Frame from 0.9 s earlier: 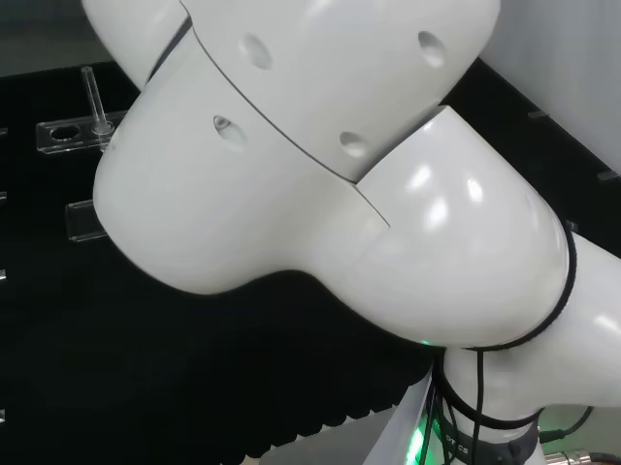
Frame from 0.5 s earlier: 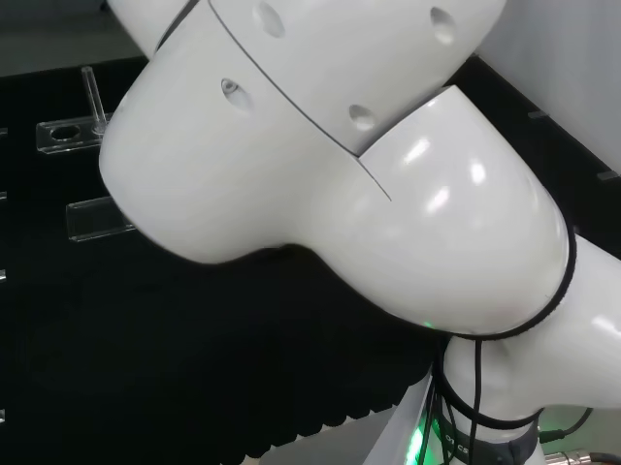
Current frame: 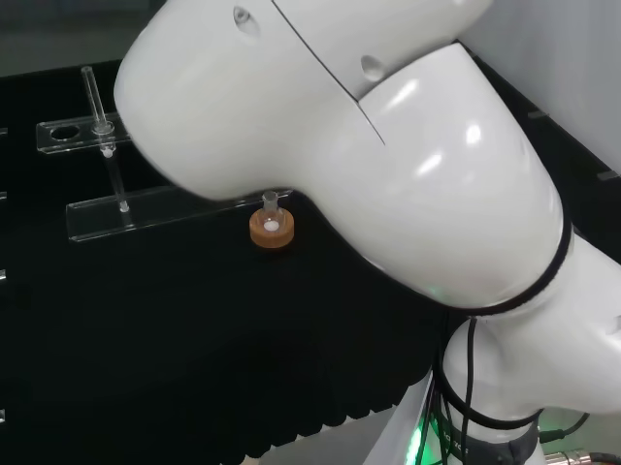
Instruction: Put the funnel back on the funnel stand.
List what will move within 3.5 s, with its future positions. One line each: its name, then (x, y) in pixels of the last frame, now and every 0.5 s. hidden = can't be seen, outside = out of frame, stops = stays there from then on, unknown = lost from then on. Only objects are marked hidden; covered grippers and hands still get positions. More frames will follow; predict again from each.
robot's hand: (255, 59) (261, 50) (249, 50) (243, 60) (247, 71) (246, 78) (237, 65) (247, 31)

